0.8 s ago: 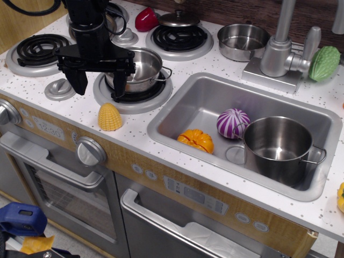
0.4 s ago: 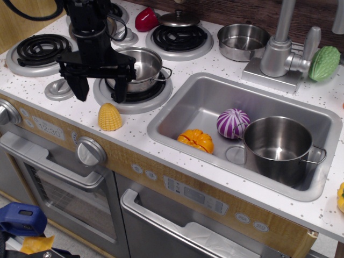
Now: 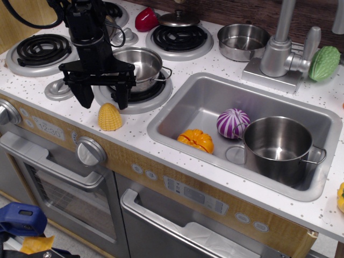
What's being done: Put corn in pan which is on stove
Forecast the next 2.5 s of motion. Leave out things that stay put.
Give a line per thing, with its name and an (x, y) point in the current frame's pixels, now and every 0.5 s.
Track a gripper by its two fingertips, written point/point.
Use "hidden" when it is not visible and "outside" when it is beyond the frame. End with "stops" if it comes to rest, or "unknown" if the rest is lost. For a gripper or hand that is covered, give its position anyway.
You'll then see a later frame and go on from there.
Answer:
yellow toy corn: (110, 118) (109, 118) (108, 118) (99, 104) (97, 60) (115, 40)
black robot gripper: (87, 108)/(123, 109) (88, 120)/(122, 124) (92, 124)/(120, 128) (84, 109)/(110, 114) (82, 64)/(108, 71) (101, 44)/(125, 53)

